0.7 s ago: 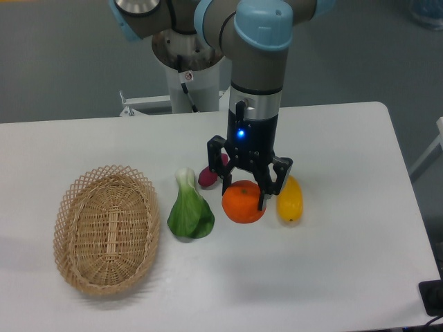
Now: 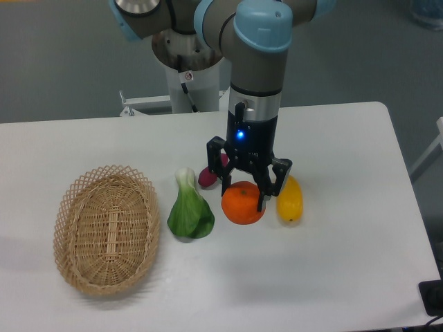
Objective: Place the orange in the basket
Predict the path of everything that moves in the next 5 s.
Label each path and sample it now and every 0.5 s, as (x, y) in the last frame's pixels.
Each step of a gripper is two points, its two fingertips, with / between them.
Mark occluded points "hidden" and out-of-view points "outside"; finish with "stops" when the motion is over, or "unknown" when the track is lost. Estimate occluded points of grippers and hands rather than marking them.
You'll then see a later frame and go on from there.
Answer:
orange: (243, 203) (242, 205) (229, 211) (193, 222) (139, 233) (125, 241) (116, 245) (110, 245) (109, 244) (112, 242) (114, 241)
gripper: (255, 208)/(229, 198) (255, 210)/(229, 200) (248, 219)/(223, 209) (209, 227)/(183, 218) (146, 235)/(123, 227) (132, 249)/(113, 241) (125, 250)/(106, 241) (117, 249)/(98, 240) (118, 250)/(97, 240) (120, 251)/(89, 235) (119, 251)/(87, 235)

